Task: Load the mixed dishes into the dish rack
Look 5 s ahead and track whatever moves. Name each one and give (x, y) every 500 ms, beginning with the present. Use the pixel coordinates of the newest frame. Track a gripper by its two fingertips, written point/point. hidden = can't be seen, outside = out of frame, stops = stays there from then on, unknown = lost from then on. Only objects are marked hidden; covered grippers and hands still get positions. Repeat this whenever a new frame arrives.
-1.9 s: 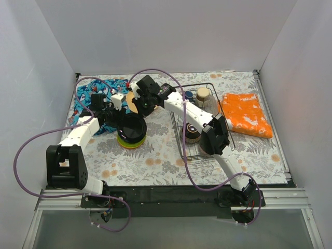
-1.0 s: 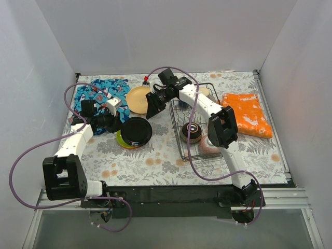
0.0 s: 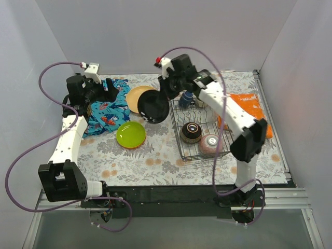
black plate: (153, 106) (191, 96) (199, 101) (205, 105) (201, 108) stops
lime green plate: (131, 135) (131, 135) (131, 135) (131, 135) (131, 135) (131, 135) (129, 134) (127, 131) (131, 124) (134, 118) (153, 98)
robot's left gripper: (105, 88)/(119, 90) (105, 94)/(120, 96) (104, 104)/(118, 105) (105, 111)/(119, 112) (107, 126)/(120, 126) (111, 133)/(120, 132) (114, 131)/(116, 131) (115, 122)/(115, 122) (120, 110)/(121, 111) (119, 104)/(122, 106) (102, 95)/(113, 95)
robot's right gripper: (160, 98)/(160, 98) (200, 86)/(200, 86) (209, 89)/(209, 89) (210, 96)/(210, 96) (198, 103)/(210, 96) (185, 102)/(197, 94) (170, 103)/(179, 95) (154, 111)/(159, 103) (141, 114)/(143, 107) (139, 111)/(139, 111) (170, 89)/(170, 89)

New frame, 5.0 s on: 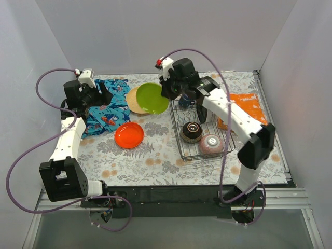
lime green plate: (153, 98) hidden hidden hidden (198, 110) stops
red-orange plate: (129, 135) (129, 135) (129, 135) (129, 135) (129, 135) (130, 133) (132, 131) (134, 128) (138, 126) (141, 124) (148, 114)
robot's left gripper: (102, 95)/(113, 95) (107, 99)/(117, 98) (109, 102)/(119, 101) (108, 104)/(119, 103) (111, 123)/(121, 120) (112, 132)/(121, 129) (117, 136)/(118, 136) (121, 123)/(122, 123) (126, 115)/(127, 115) (127, 113)/(128, 114) (117, 105)/(125, 106)
robot's right gripper: (162, 94)/(162, 94) (202, 95)/(202, 95) (205, 97)/(205, 97) (206, 98)/(206, 98) (200, 102)/(205, 101) (188, 106)/(195, 102) (177, 109)/(184, 103) (160, 119)/(164, 112) (151, 115)/(155, 109) (148, 116)/(148, 116) (159, 104)/(159, 104)

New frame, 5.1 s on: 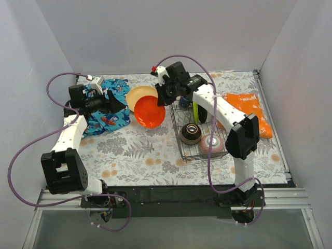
red-orange plate: (149, 112) (185, 96) (192, 102) (188, 106) (185, 111) stops
robot's left gripper: (117, 105)/(125, 105) (115, 105)/(124, 103) (116, 108)/(125, 107) (116, 109)/(125, 107) (115, 104)/(124, 101) (118, 93)/(126, 91) (125, 93)/(130, 93) (128, 93)/(131, 93) (129, 96)/(130, 96) (127, 92)/(128, 92) (124, 87)/(125, 88)
robot's right gripper: (159, 104)/(159, 104) (197, 91)/(197, 91) (200, 95)/(200, 95) (194, 99)/(194, 99) (187, 103)/(195, 100) (180, 102)/(190, 97) (178, 101)/(189, 95) (178, 101)/(189, 95) (178, 101)/(189, 94) (177, 99)/(188, 91) (159, 91)/(170, 86)

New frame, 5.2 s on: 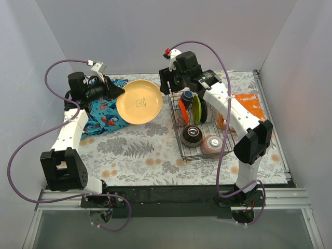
large tan plate: (139, 102) (142, 106) (145, 105) (151, 102) (161, 98) (173, 92) (177, 93) (173, 100) (172, 105) stops
robot's left gripper: (124, 90)/(125, 90) (128, 94)/(128, 95) (129, 91)/(130, 92) (119, 87)/(129, 87) (112, 89)/(123, 87) (113, 94)/(124, 92) (114, 97)/(125, 95) stops
robot's right gripper: (161, 89)/(172, 85) (163, 93)/(173, 89) (161, 99)/(164, 98) (162, 96)/(162, 96) (185, 90)/(185, 90) (188, 89)/(188, 89) (187, 94)/(187, 94) (174, 102)/(179, 100) (158, 109)/(174, 100) (171, 88)/(175, 86) (171, 88)/(172, 88)

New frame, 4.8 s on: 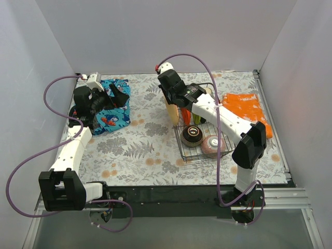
large tan plate: (172, 107) (172, 107) (174, 105) (174, 106) (172, 102) (171, 99) (173, 98) (176, 96) stops
robot's left gripper: (114, 97)/(128, 95) (113, 98)/(128, 96) (112, 98)/(127, 96) (113, 99)/(127, 97) (114, 98)/(128, 95) (115, 100)/(129, 97) (116, 101)/(129, 98) (117, 99)/(129, 96) (117, 100)/(130, 97) (117, 102)/(130, 99) (123, 102)/(135, 100)
robot's right gripper: (173, 95)/(173, 95) (160, 92)/(172, 86) (170, 94)/(173, 93) (177, 93)/(177, 93) (169, 92)/(169, 92) (170, 89)/(170, 89) (174, 87)/(174, 87) (178, 82)/(178, 82) (181, 83)/(181, 83) (180, 86)/(180, 86) (177, 83)/(177, 83)

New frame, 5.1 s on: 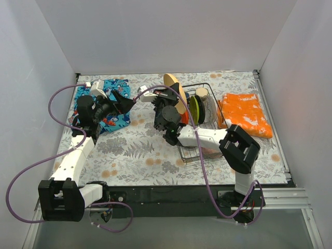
large tan plate: (175, 93) (175, 95) (173, 99) (170, 107) (169, 108) (169, 108) (169, 107) (169, 101) (168, 91) (167, 93) (170, 96)
robot's left gripper: (123, 103)/(135, 100) (124, 103)/(136, 100) (124, 102)/(136, 100) (126, 102)/(137, 100) (122, 84)/(136, 84) (124, 72)/(138, 72) (156, 91)/(164, 91) (169, 92)/(170, 92) (167, 92)/(168, 91) (170, 88)/(171, 87) (172, 91)/(174, 90)
robot's right gripper: (177, 83)/(177, 83) (174, 84)/(174, 84) (175, 87)/(175, 87) (166, 107)/(169, 98) (140, 107)/(152, 92) (191, 81)/(208, 78) (227, 92)/(244, 94) (229, 98)/(246, 100) stops

